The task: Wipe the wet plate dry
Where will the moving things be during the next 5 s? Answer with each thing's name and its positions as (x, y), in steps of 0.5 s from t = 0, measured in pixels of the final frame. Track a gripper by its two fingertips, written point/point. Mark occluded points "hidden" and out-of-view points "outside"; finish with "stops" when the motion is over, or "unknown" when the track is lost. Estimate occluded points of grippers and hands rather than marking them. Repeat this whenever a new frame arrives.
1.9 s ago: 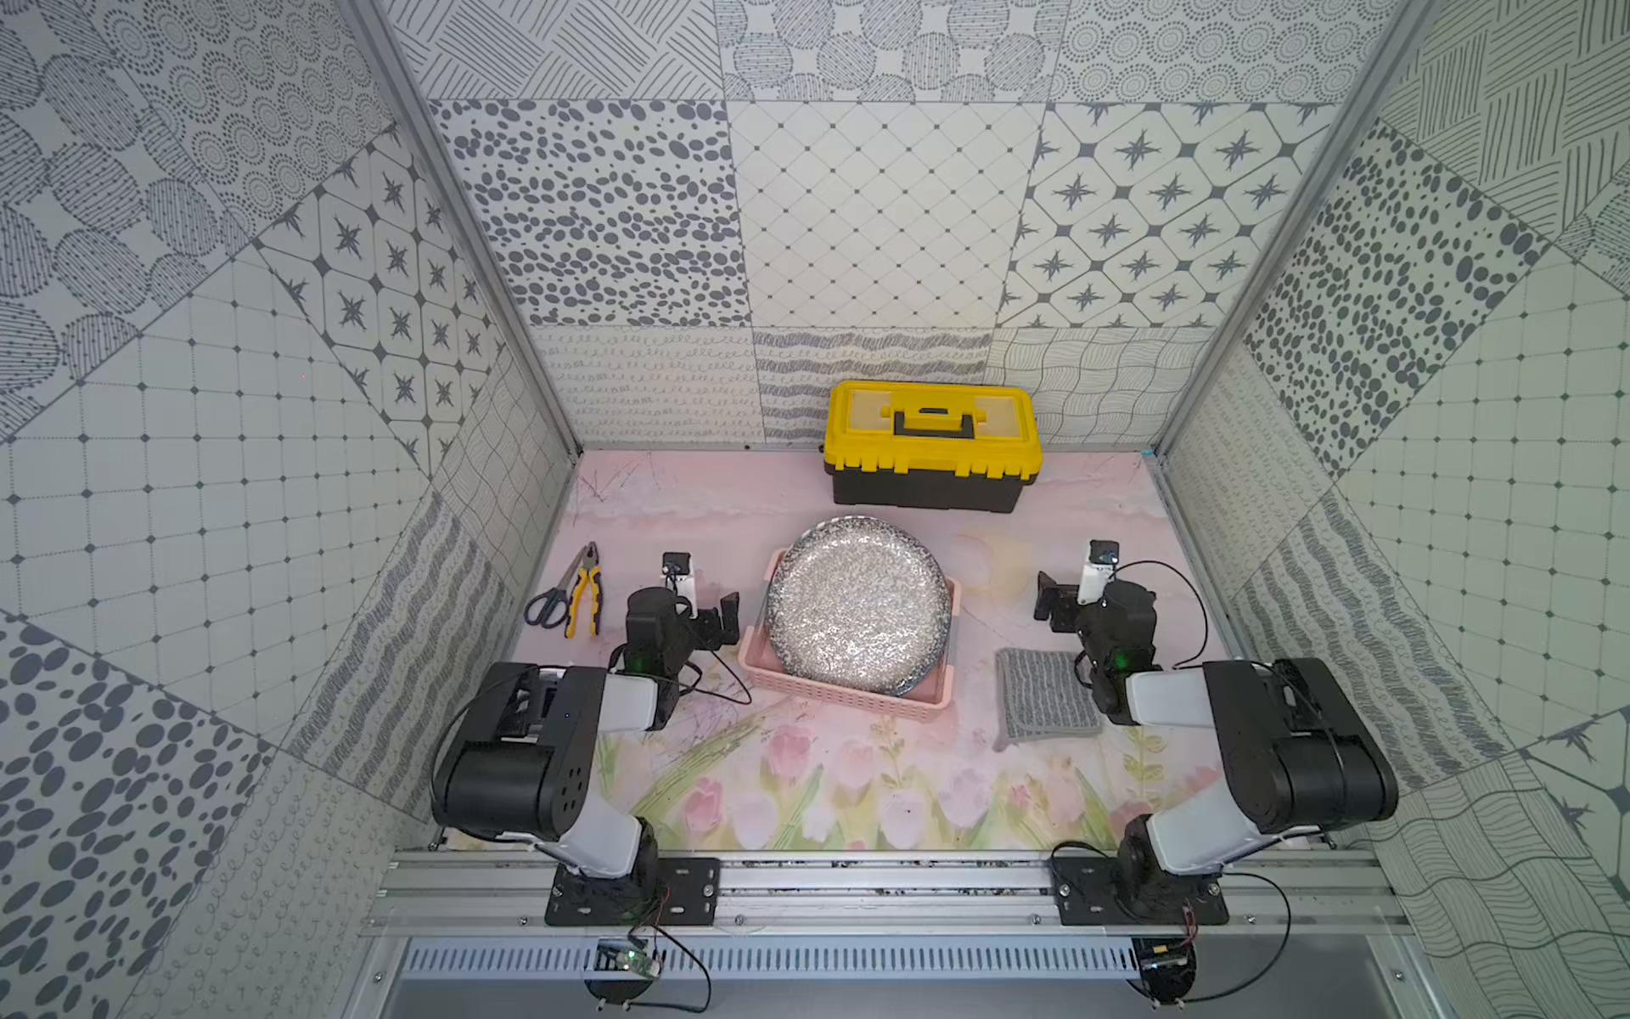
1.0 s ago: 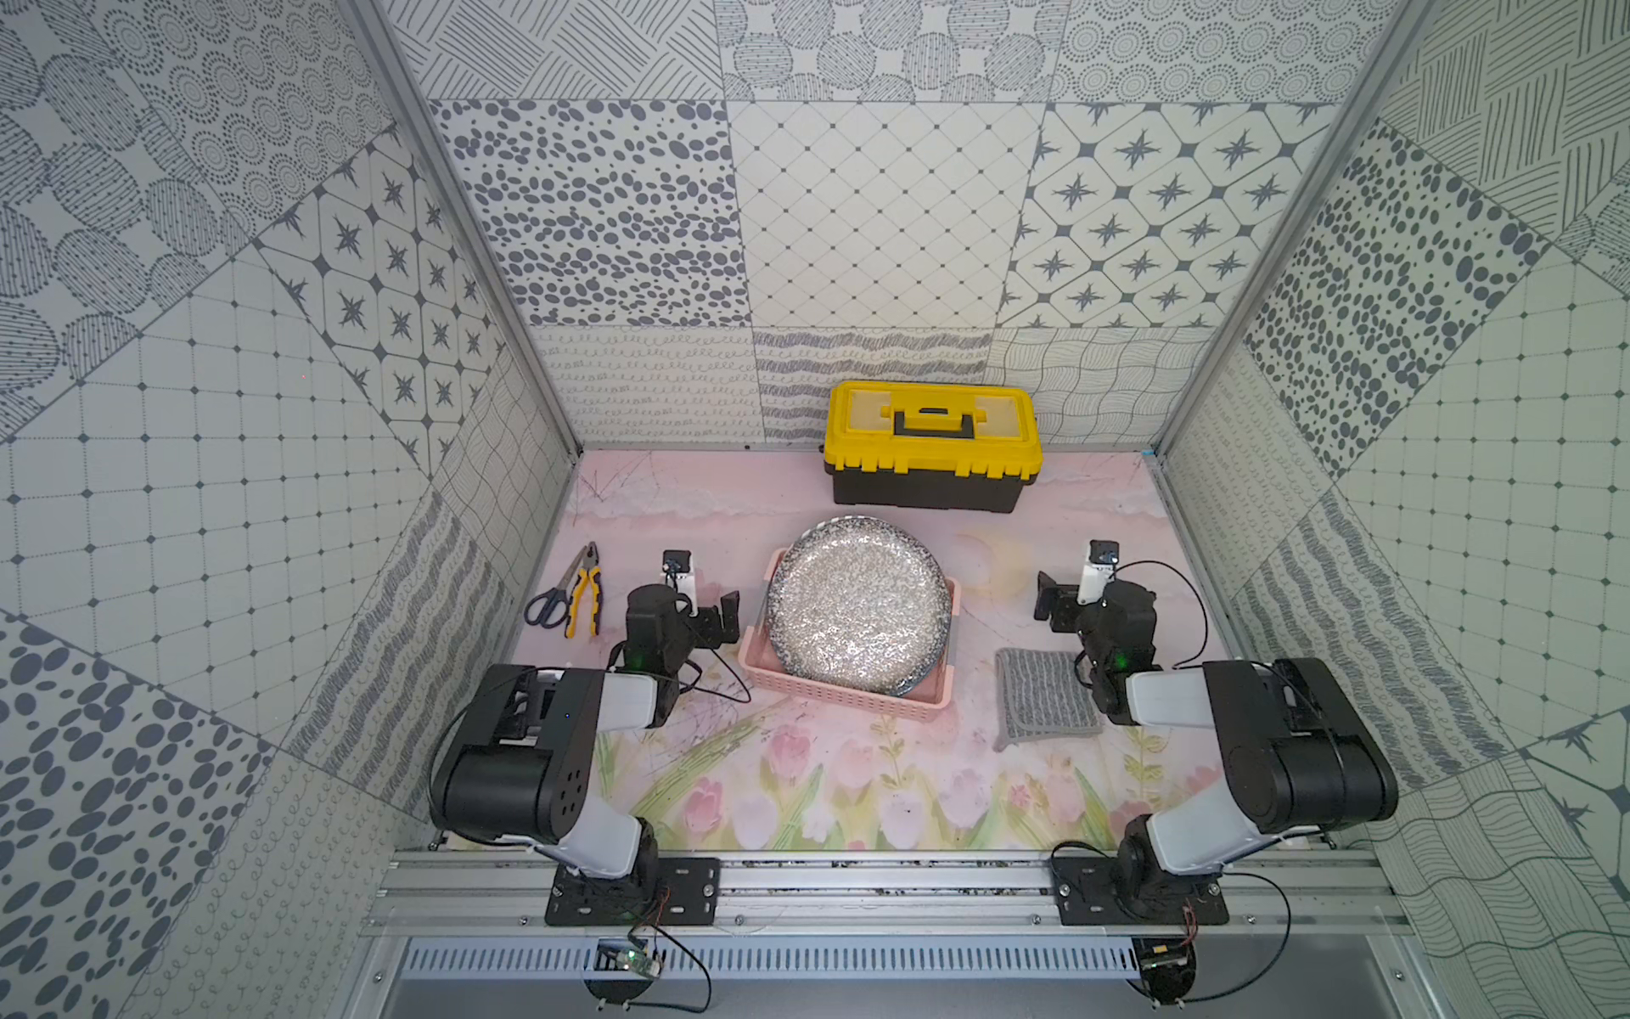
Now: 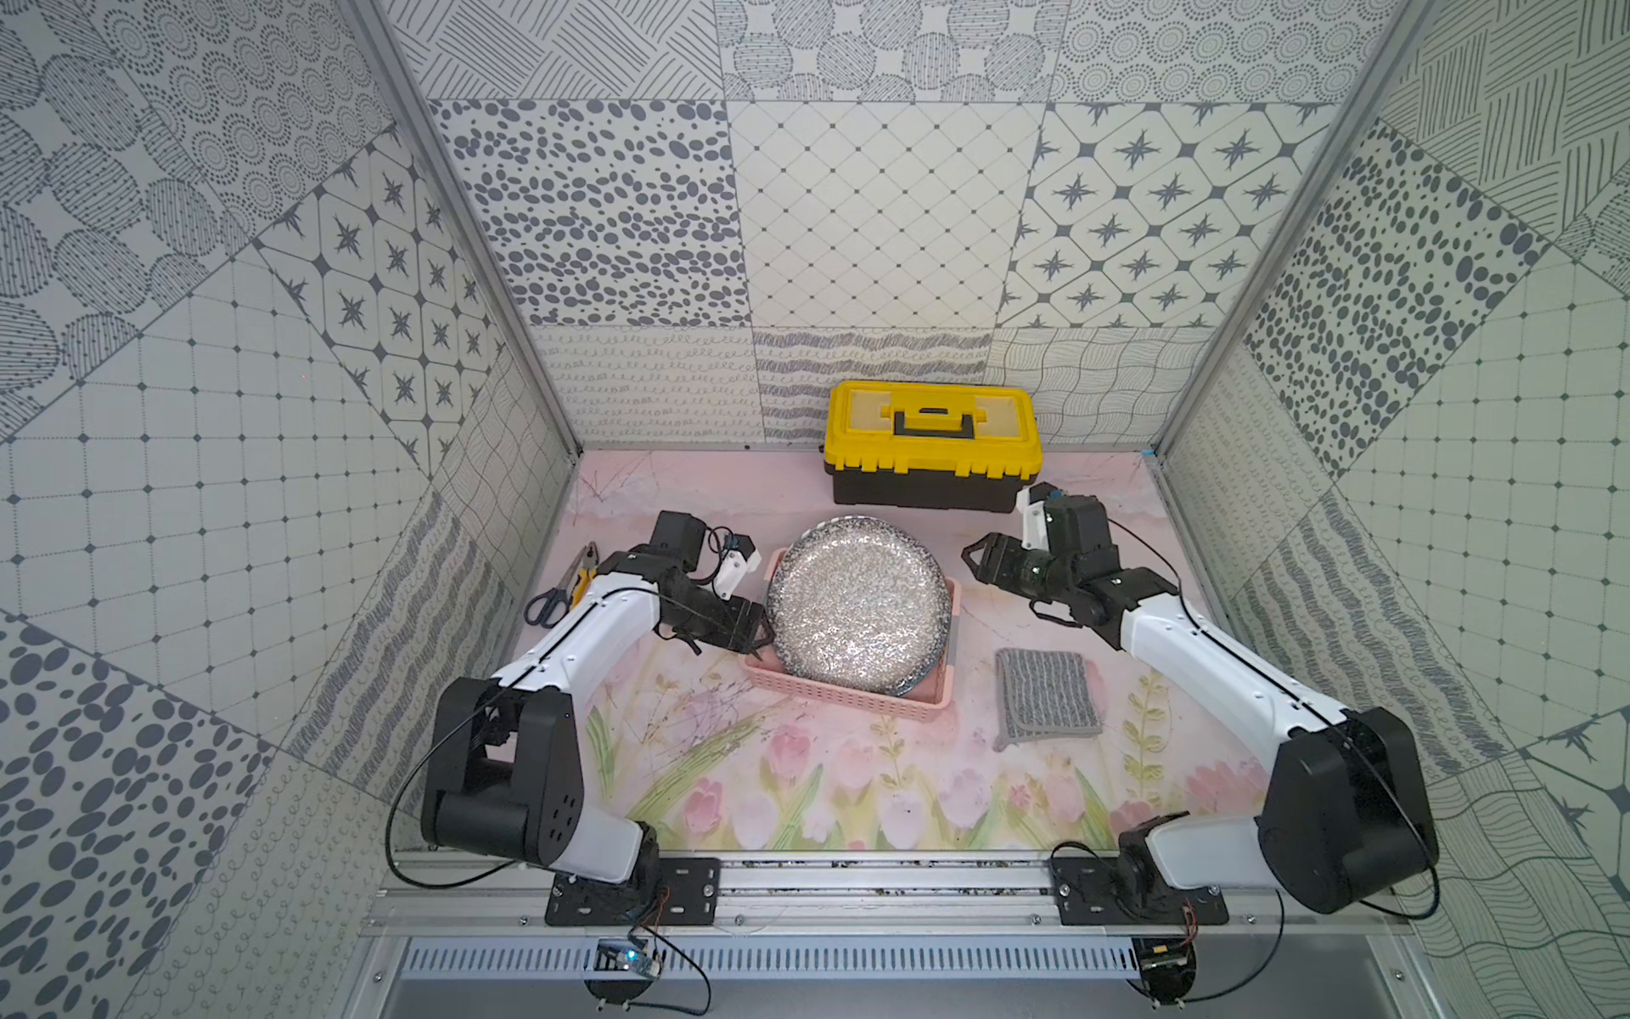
speckled plate: (858, 606) (860, 606) (861, 606) (861, 606) (856, 609) (851, 611) (845, 611) (841, 609) (852, 592) (866, 571) (856, 567)
robot's left gripper: (731, 624)/(769, 635) (745, 651)/(774, 661) (748, 652)/(770, 660) (749, 651)/(769, 659) (750, 655)/(767, 660) (743, 664)/(759, 668) (736, 666)/(753, 670) (732, 663)/(756, 669) (735, 660)/(762, 668) (729, 633)/(781, 650) (703, 575)/(757, 588)
robot's right gripper: (962, 554)/(991, 565) (915, 589)/(940, 588) (930, 583)/(953, 582) (924, 595)/(946, 594) (924, 600)/(936, 598) (911, 604)/(917, 604) (895, 601)/(899, 600) (895, 597)/(899, 597) (905, 581)/(909, 582) (930, 560)/(934, 561) (944, 550)/(948, 552)

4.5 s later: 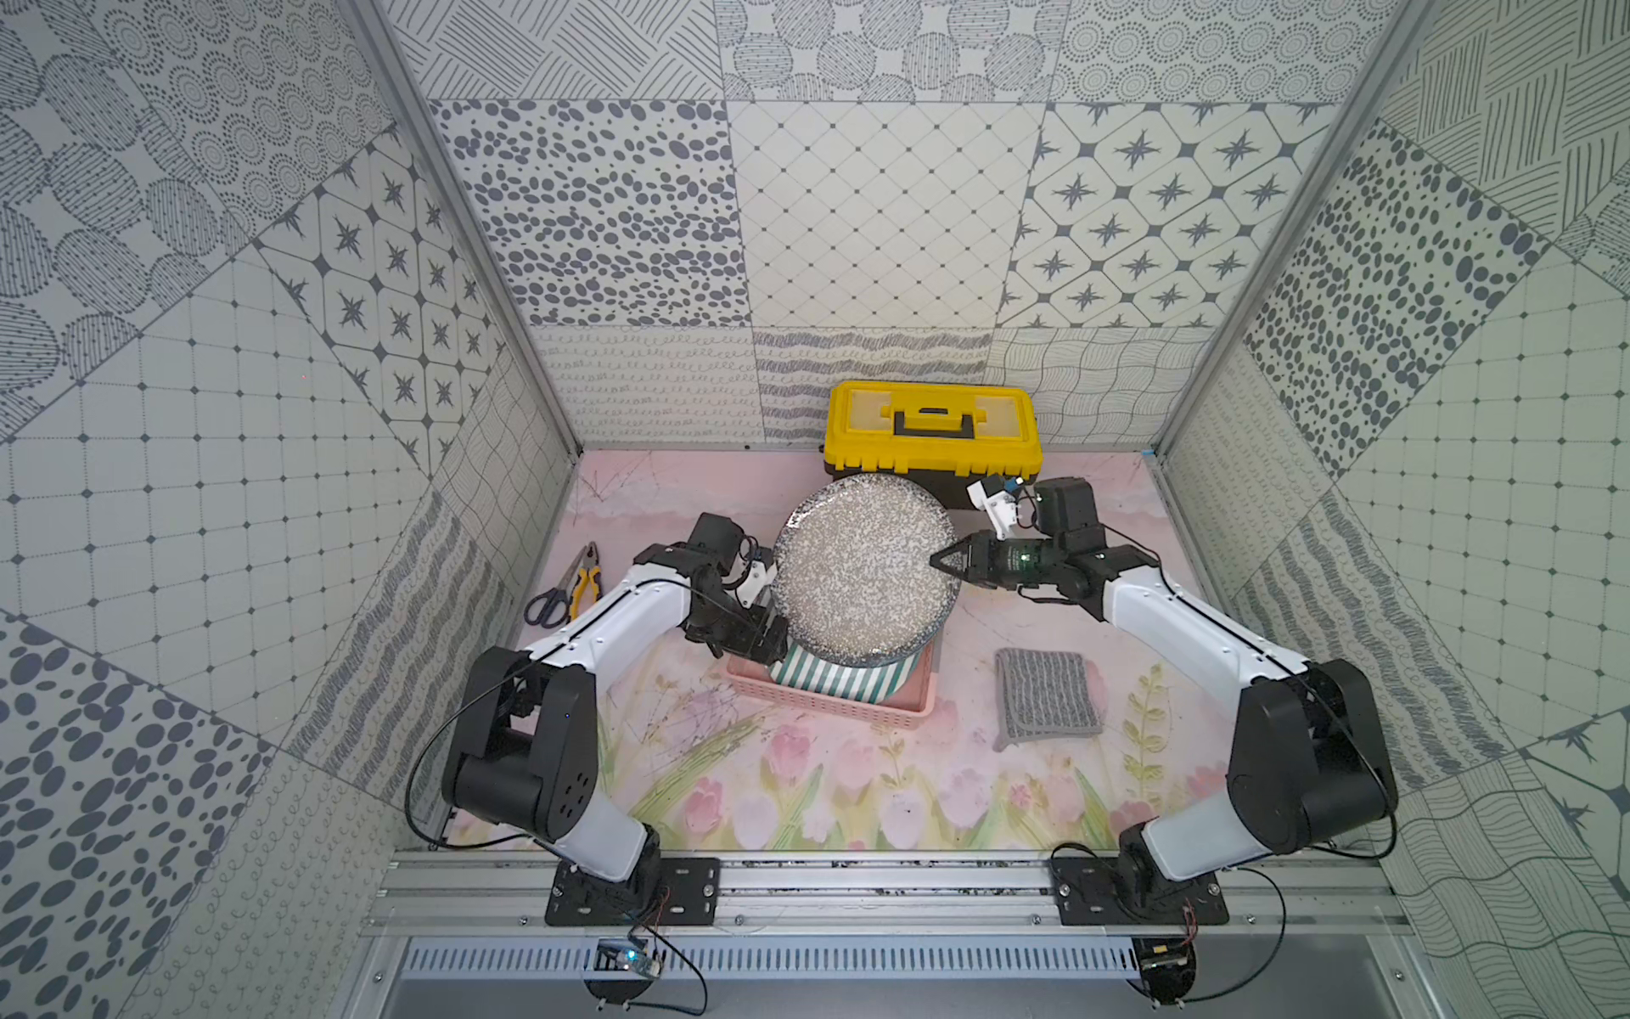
speckled plate: (866, 571) (856, 567) (847, 564) (825, 583) (825, 587) (828, 586) (820, 606) stops
grey striped cloth: (1047, 693) (1047, 693) (1047, 693) (1047, 693) (1047, 693) (1047, 693) (1047, 693) (1047, 693) (1044, 691) (1038, 666) (975, 573)
robot's left gripper: (729, 633)/(781, 650) (703, 575)/(757, 588) (728, 566)/(769, 569) (753, 565)/(779, 561) (766, 570)/(777, 568) (771, 580)/(775, 579) (763, 592)/(768, 591) stops
robot's right gripper: (930, 560)/(934, 561) (944, 549)/(948, 552) (929, 541)/(931, 542) (900, 556)/(902, 556) (893, 552)/(894, 553) (893, 541)/(894, 541) (928, 541)/(956, 549) (1019, 657)/(1061, 682) (1029, 681)/(1065, 705) (1042, 666)/(1045, 668) (968, 545)/(970, 545)

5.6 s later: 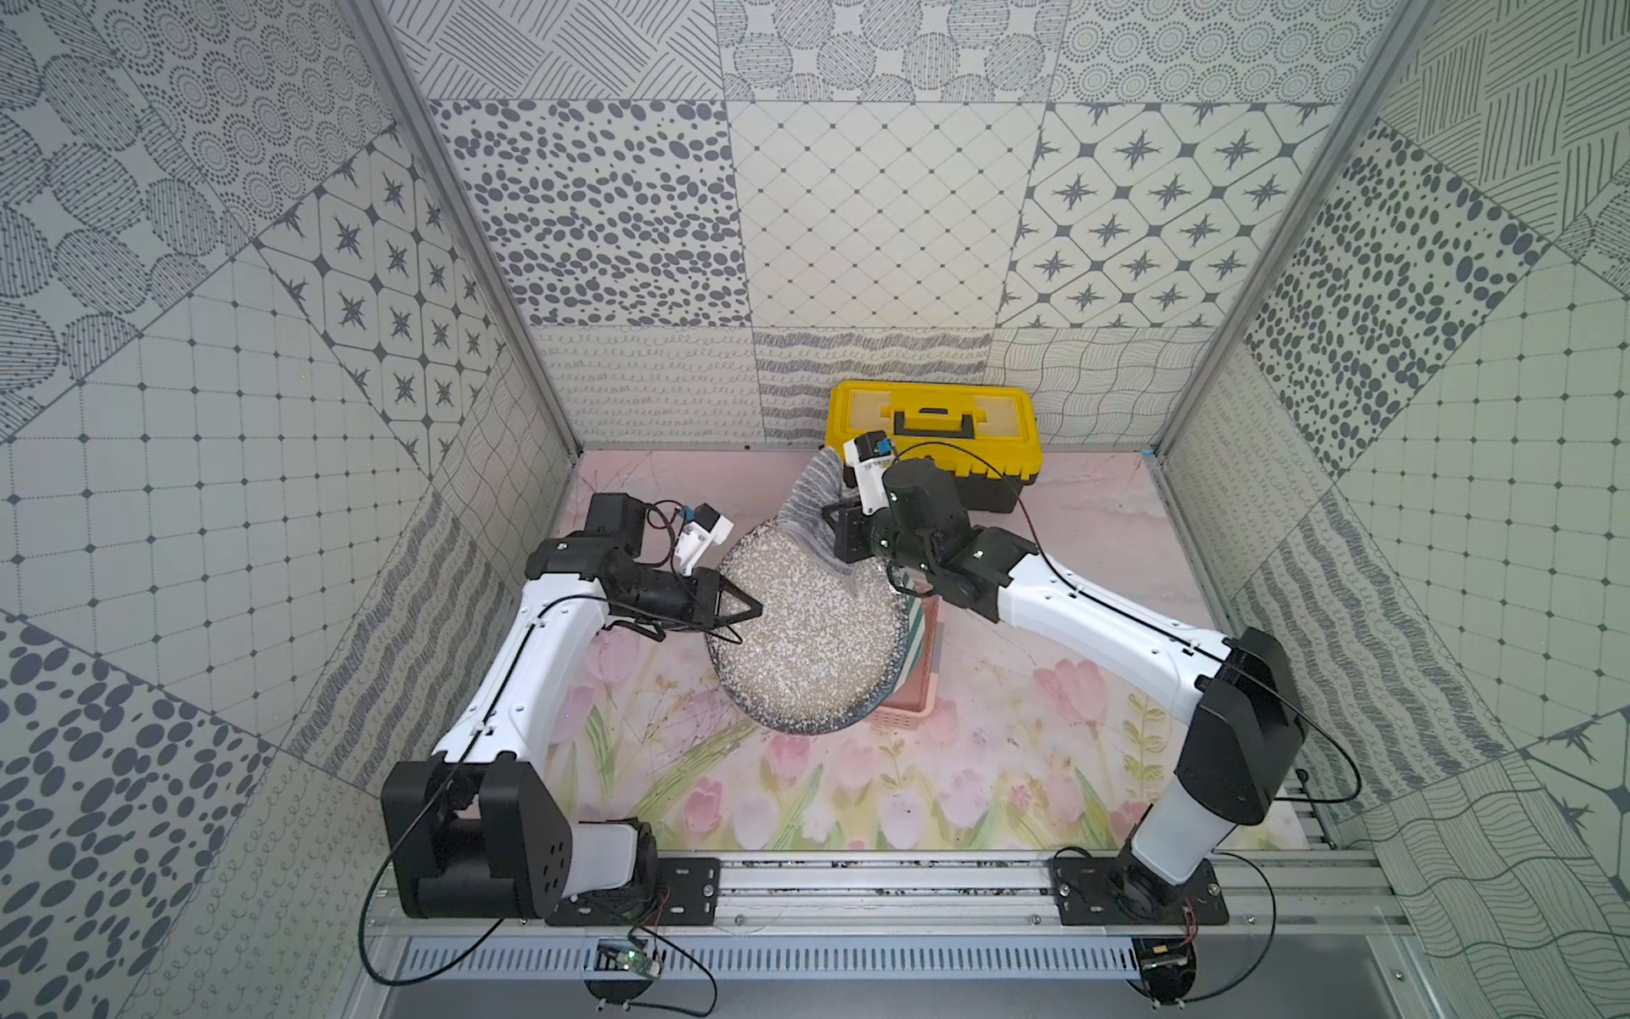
speckled plate: (810, 624) (810, 627) (802, 606) (804, 592) (806, 573) (810, 559) (814, 561) (823, 587) (833, 613) (840, 636) (845, 652)
grey striped cloth: (820, 509) (756, 553) (874, 560) (826, 564) (864, 564) (785, 591) (761, 588) (837, 534) (912, 481) (918, 455) (819, 471)
robot's left gripper: (754, 607)/(760, 606) (756, 605)/(761, 605) (749, 591)/(755, 591) (750, 582)/(756, 582) (749, 562)/(756, 561) (753, 551)/(759, 550) (754, 547)/(760, 547) (750, 539)/(756, 539) (763, 561)/(769, 562) (796, 614)/(802, 618) (802, 621)/(808, 627)
robot's right gripper: (820, 514)/(822, 514) (756, 563)/(759, 562) (877, 558)/(880, 558) (786, 585)/(789, 584) (889, 558)/(892, 558) (770, 601)/(772, 600) (751, 610)/(753, 609) (881, 586)/(884, 586) (979, 515)/(981, 516) (903, 443)/(905, 443) (806, 474)/(808, 474)

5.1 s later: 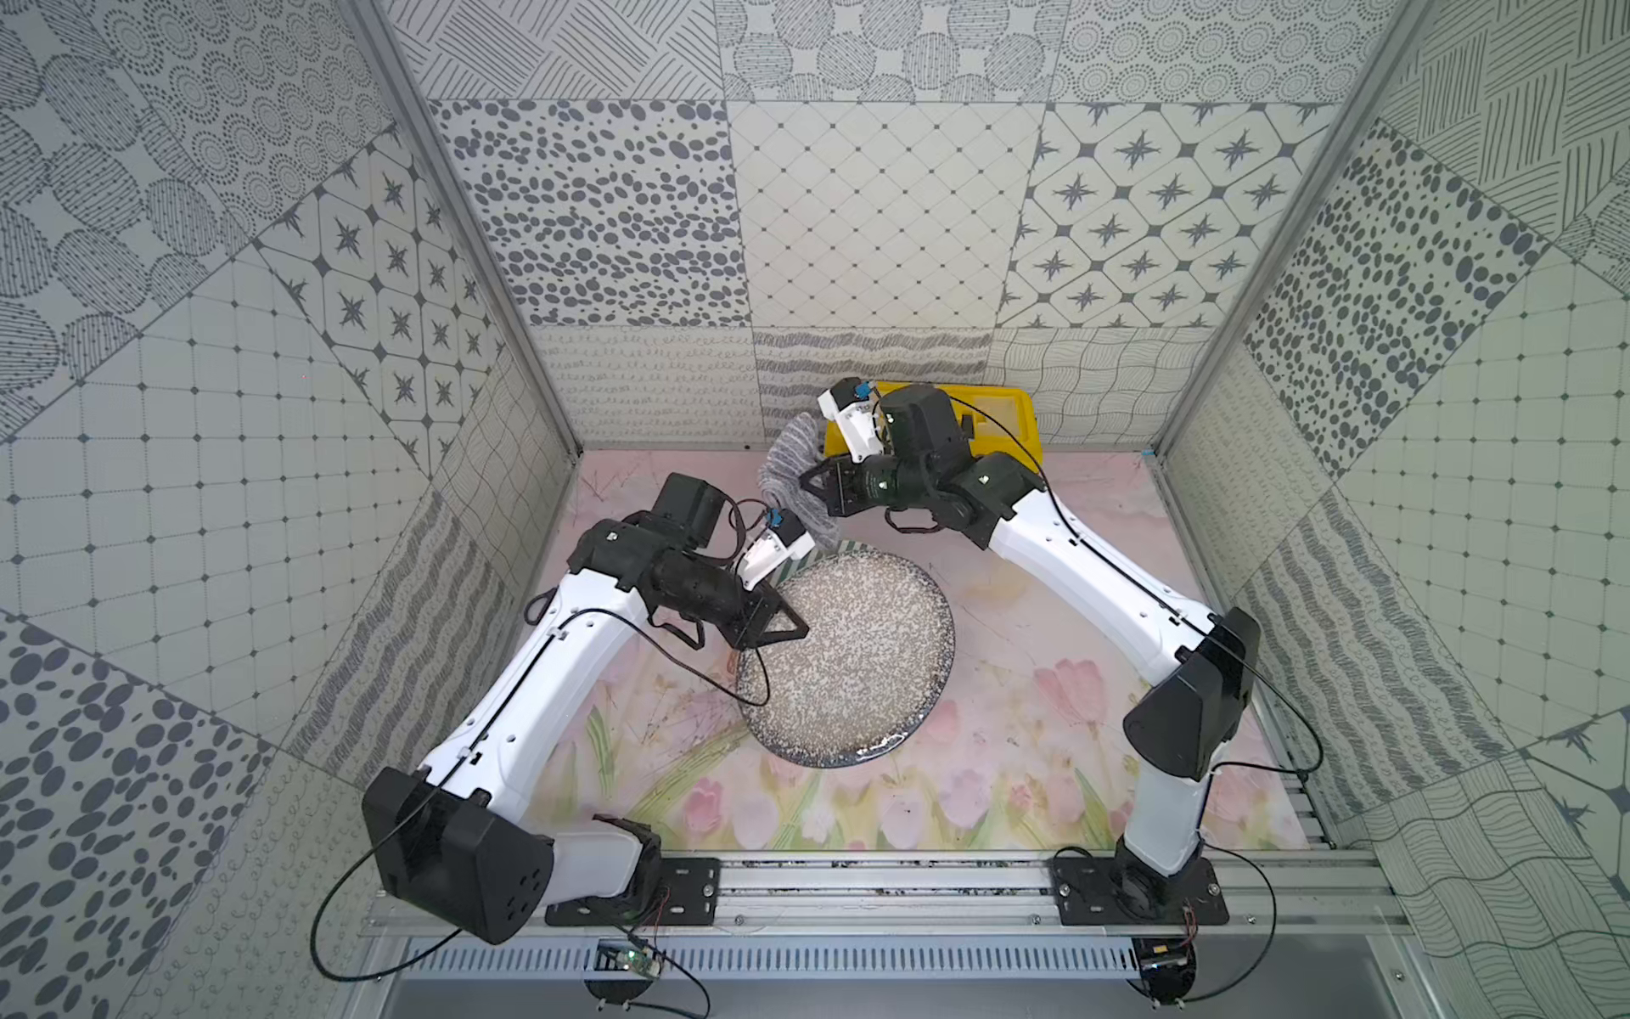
speckled plate: (846, 655) (838, 655) (838, 642) (835, 648) (831, 640) (823, 613) (819, 578) (821, 558) (825, 543) stops
grey striped cloth: (800, 474) (812, 509) (820, 509) (854, 527) (895, 543) (918, 560) (921, 584) (915, 605) (907, 627) (873, 639) (839, 652)
robot's left gripper: (802, 619)/(807, 625) (798, 618)/(804, 624) (798, 608)/(805, 614) (797, 608)/(803, 614) (790, 596)/(796, 600) (774, 572)/(780, 575) (766, 545)/(772, 547) (767, 530)/(772, 530) (767, 524)/(773, 523) stops
robot's right gripper: (801, 481)/(803, 481) (811, 531)/(813, 530) (817, 530)/(819, 529) (860, 537)/(862, 535) (896, 551)/(898, 550) (915, 565)/(918, 564) (918, 585)/(921, 584) (913, 593)/(915, 593) (906, 614)/(907, 613) (875, 640)/(877, 639) (844, 651)/(846, 649)

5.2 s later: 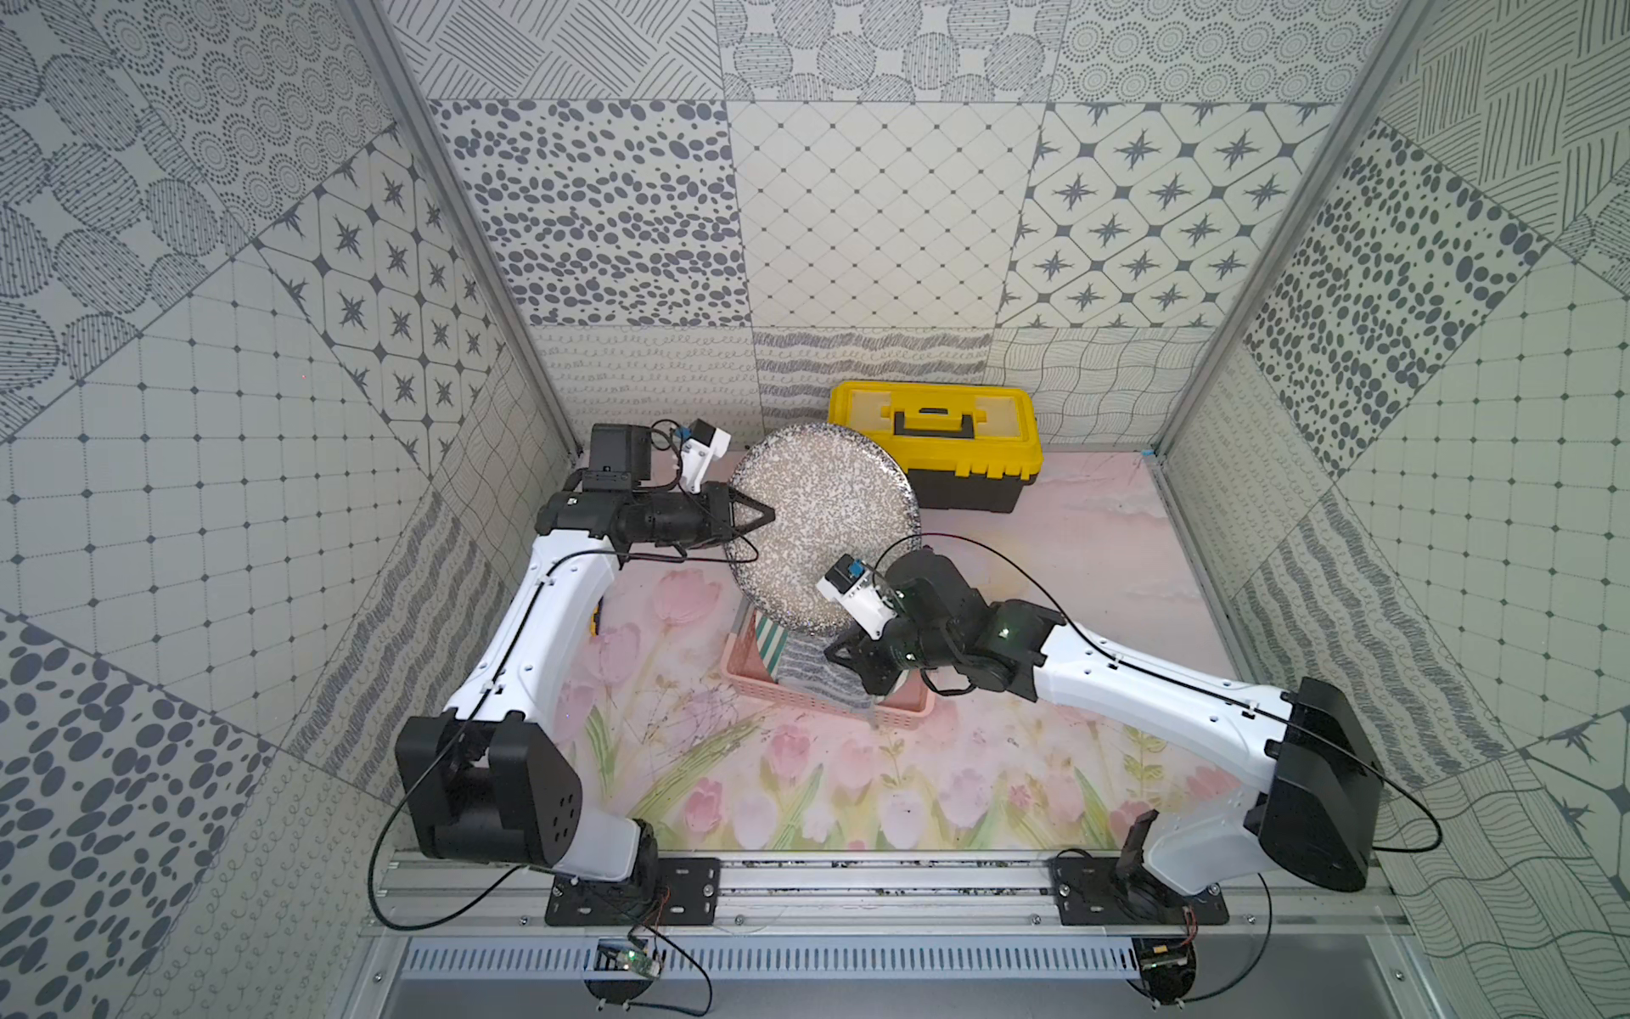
grey striped cloth: (825, 657) (777, 645) (741, 619) (713, 591) (856, 548) (1003, 637) (993, 673) stops
robot's right gripper: (828, 651)/(829, 649) (784, 636)/(786, 633) (753, 607)/(756, 605) (726, 566)/(729, 564) (867, 546)/(869, 545) (1009, 630)/(1012, 632) (991, 662)/(1032, 678) (984, 598)/(1033, 616) (927, 560)/(947, 566) (906, 548)/(908, 549) (914, 534)/(915, 536)

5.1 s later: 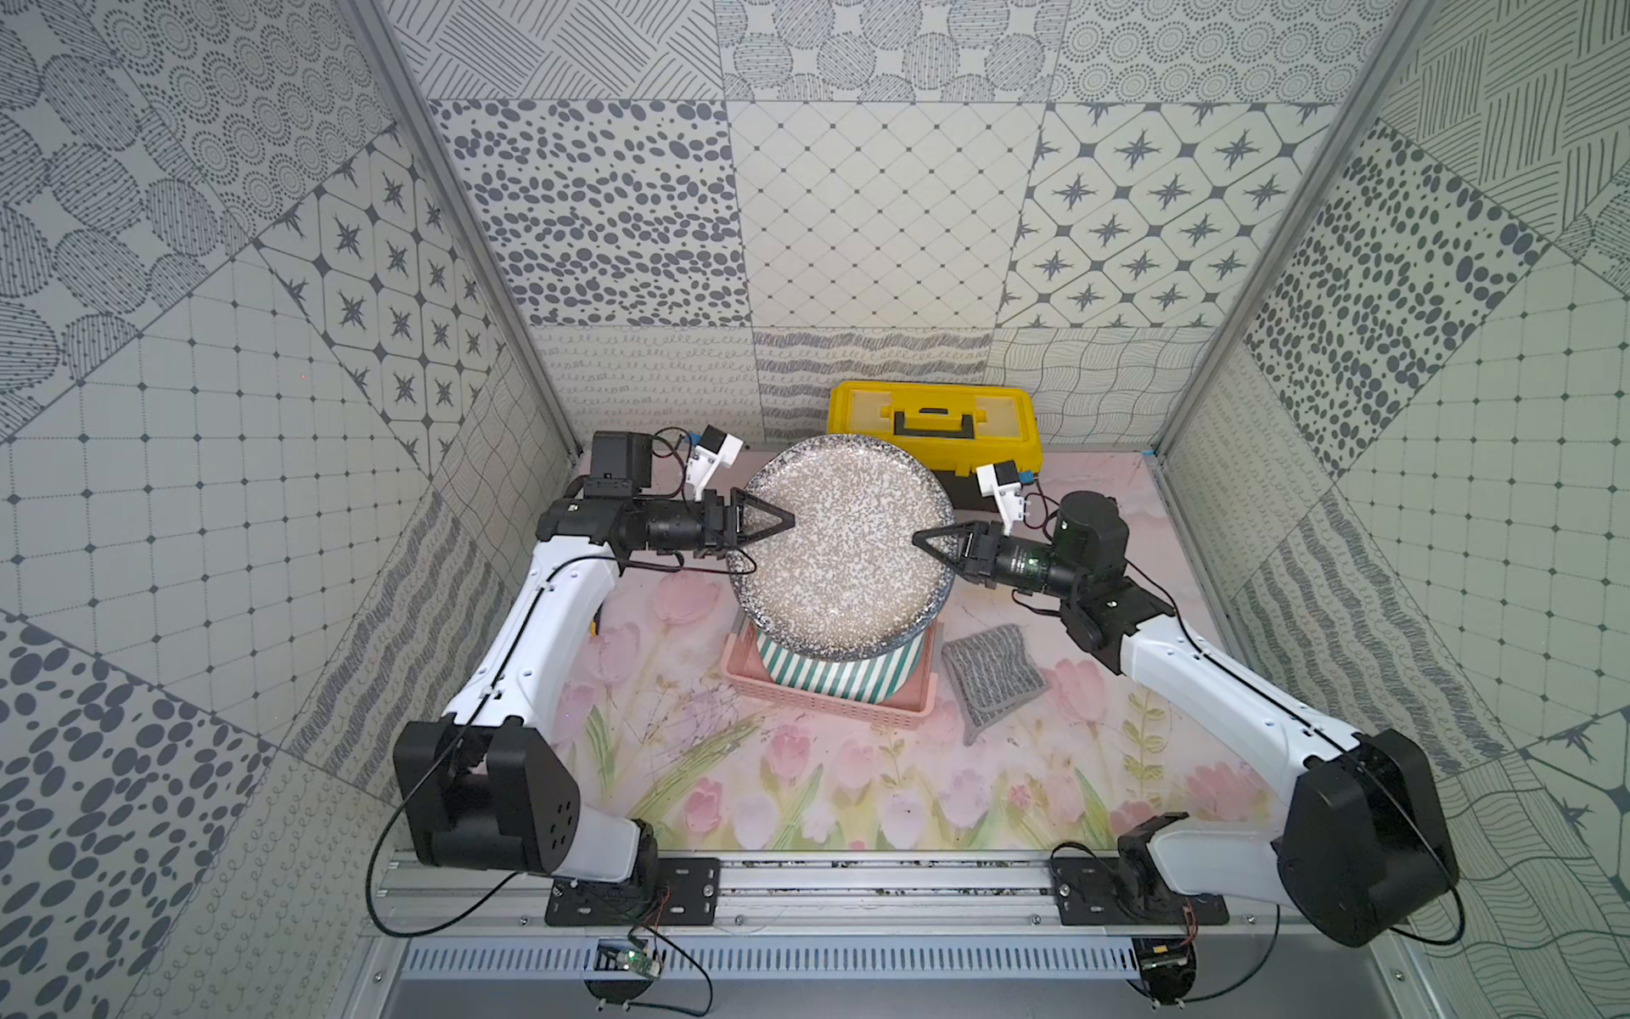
speckled plate: (843, 548) (945, 558) (1047, 569) (1098, 595) (1111, 600) stops
robot's left gripper: (775, 528)/(792, 522) (756, 521)/(787, 518) (742, 538)/(781, 542) (738, 554)/(778, 560) (740, 580)/(780, 585) stops
robot's right gripper: (917, 536)/(919, 538) (1011, 547)/(1012, 552) (1109, 594)/(1109, 601) (1146, 632)/(1145, 639) (1155, 623)/(1155, 630) (1154, 645)/(1155, 671) (1156, 644)/(1162, 689) (1093, 568)/(1114, 605) (891, 589)/(921, 590) (893, 604)/(926, 599) (876, 602)/(905, 596)

